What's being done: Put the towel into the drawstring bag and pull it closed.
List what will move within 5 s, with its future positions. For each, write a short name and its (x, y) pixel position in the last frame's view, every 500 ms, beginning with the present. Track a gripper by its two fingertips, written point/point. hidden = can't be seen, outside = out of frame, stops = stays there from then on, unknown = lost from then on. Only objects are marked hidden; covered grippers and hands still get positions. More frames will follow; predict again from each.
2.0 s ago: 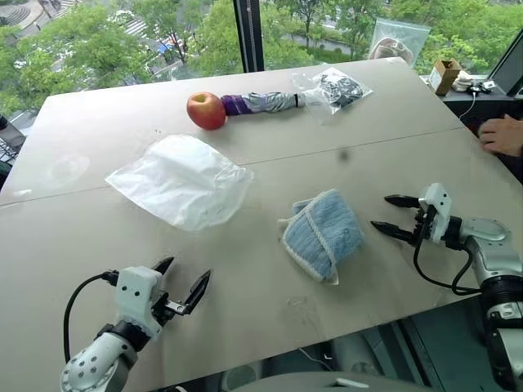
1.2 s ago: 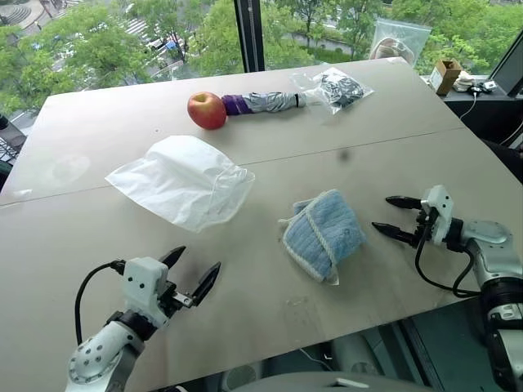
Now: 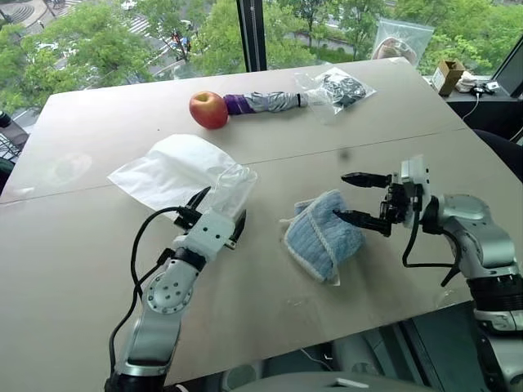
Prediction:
white drawstring bag: (186, 180) (186, 175) (186, 170) (189, 161) (208, 160) (216, 163) (217, 165) (212, 164) (216, 161) (220, 156) (222, 146)
blue towel: (324, 234) (324, 234) (324, 234) (324, 234) (324, 234) (304, 244) (296, 241) (284, 185) (274, 197) (273, 189) (275, 176)
left gripper: (211, 186)/(245, 209) (197, 178)/(233, 198) (184, 180)/(221, 198) (184, 168)/(200, 175) (205, 154)/(211, 154) (213, 163)/(218, 163) (215, 166)/(220, 166) (222, 169)/(227, 168) (235, 166)/(241, 166) (247, 175)/(251, 176) (262, 177)/(266, 179)
right gripper: (341, 177)/(333, 212) (339, 194)/(332, 231) (342, 193)/(333, 229) (350, 190)/(336, 221) (359, 198)/(339, 220) (328, 229)/(312, 241) (315, 240)/(311, 243) (302, 185)/(298, 187) (293, 202)/(289, 204) (278, 184)/(275, 186) (277, 169)/(275, 171)

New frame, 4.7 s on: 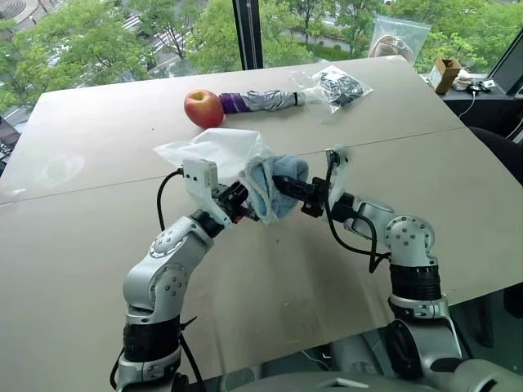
white drawstring bag: (221, 158) (222, 137) (223, 122) (215, 123) (216, 131) (233, 119) (232, 97) (228, 94) (239, 80) (236, 95) (233, 111)
blue towel: (273, 186) (276, 170) (280, 154) (290, 150) (298, 178) (290, 200) (277, 173) (282, 143) (288, 132) (284, 143) (280, 153)
left gripper: (249, 179)/(253, 180) (271, 176)/(275, 178) (285, 173)/(289, 175) (269, 158)/(273, 159) (252, 140)/(255, 142) (268, 159)/(272, 161) (280, 186)/(284, 188) (286, 179)/(290, 182) (292, 159)/(295, 162) (290, 158)/(293, 160) (288, 157)/(292, 159)
right gripper: (275, 176)/(272, 179) (279, 164)/(276, 167) (284, 149)/(282, 152) (300, 145)/(297, 148) (315, 175)/(312, 177) (301, 191)/(297, 194) (277, 157)/(274, 160) (286, 123)/(284, 127) (293, 112)/(290, 115) (285, 122)/(281, 126) (277, 132)/(272, 138)

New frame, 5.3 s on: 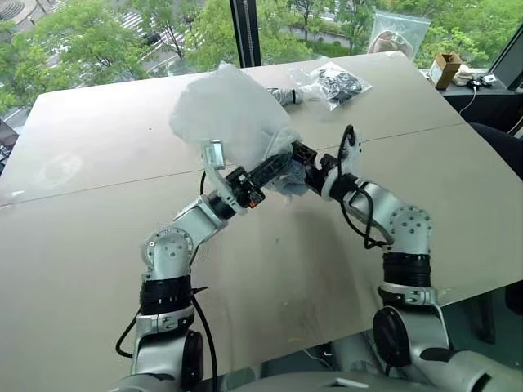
white drawstring bag: (233, 122) (240, 137) (247, 152) (249, 154) (249, 135) (246, 117) (256, 137) (263, 150) (269, 160) (266, 156) (280, 146)
blue towel: (282, 162) (288, 167) (293, 171) (293, 166) (280, 149) (270, 129) (275, 143) (279, 155) (281, 165) (275, 158) (283, 150)
left gripper: (288, 153)/(292, 155) (282, 148)/(286, 150) (276, 144)/(279, 145) (279, 153)/(283, 154) (295, 161)/(298, 164) (306, 167)/(310, 170) (298, 161)/(301, 163) (288, 150)/(292, 152) (280, 140)/(284, 143) (275, 141)/(278, 144) (270, 134)/(274, 136)
right gripper: (276, 135)/(270, 144) (290, 159)/(278, 172) (304, 183)/(286, 201) (302, 178)/(298, 180) (289, 157)/(286, 160) (279, 130)/(275, 133) (288, 154)/(282, 159) (296, 175)/(288, 181) (308, 194)/(305, 197) (346, 141)/(344, 144) (355, 71)/(352, 73)

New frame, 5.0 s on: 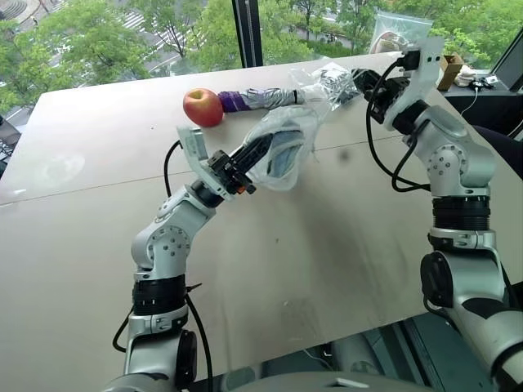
white drawstring bag: (280, 146) (293, 169) (293, 167) (292, 167) (292, 167) (292, 167) (292, 167) (297, 166) (293, 171) (302, 185) (305, 188)
blue towel: (283, 150) (292, 166) (293, 166) (293, 166) (293, 166) (293, 166) (293, 166) (299, 165) (297, 165) (306, 176) (309, 177)
left gripper: (270, 134)/(274, 136) (271, 139)/(286, 148) (288, 171)/(308, 197) (316, 219)/(329, 247) (320, 221)/(329, 239) (324, 225)/(326, 228) (306, 225)/(309, 228) (275, 197)/(278, 199) (319, 203)/(333, 235) (328, 207)/(338, 241) (330, 187)/(341, 218)
right gripper: (355, 71)/(352, 73) (348, 87)/(346, 89) (344, 86)/(341, 89) (342, 88)/(339, 91) (342, 90)/(340, 93) (342, 92)/(340, 95) (349, 93)/(346, 96) (350, 95)/(347, 97) (350, 99)/(347, 101) (354, 103)/(352, 106) (357, 105)/(354, 107)

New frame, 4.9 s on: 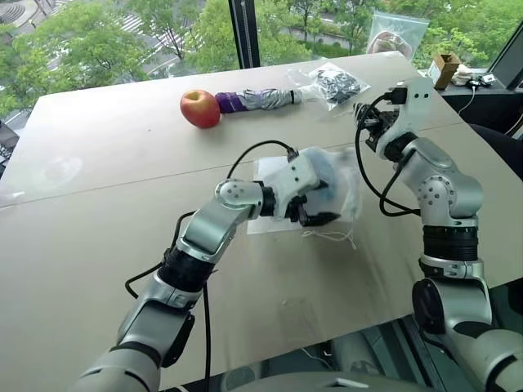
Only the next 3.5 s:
white drawstring bag: (306, 189) (304, 180) (300, 173) (297, 170) (295, 167) (291, 162) (289, 156) (283, 151)
blue towel: (309, 178) (307, 172) (303, 167) (302, 165) (300, 163) (294, 157) (292, 151) (286, 146)
left gripper: (329, 185)/(341, 216) (332, 196)/(343, 227) (335, 218)/(345, 247) (335, 215)/(341, 232) (335, 212)/(337, 216) (247, 200)/(251, 203) (158, 195)/(162, 195) (99, 189)/(104, 189)
right gripper: (356, 105)/(354, 108) (358, 104)/(356, 106) (359, 100)/(356, 103) (358, 103)/(356, 106) (358, 106)/(355, 109) (385, 124)/(383, 126) (416, 140)/(413, 143) (427, 145)/(424, 148)

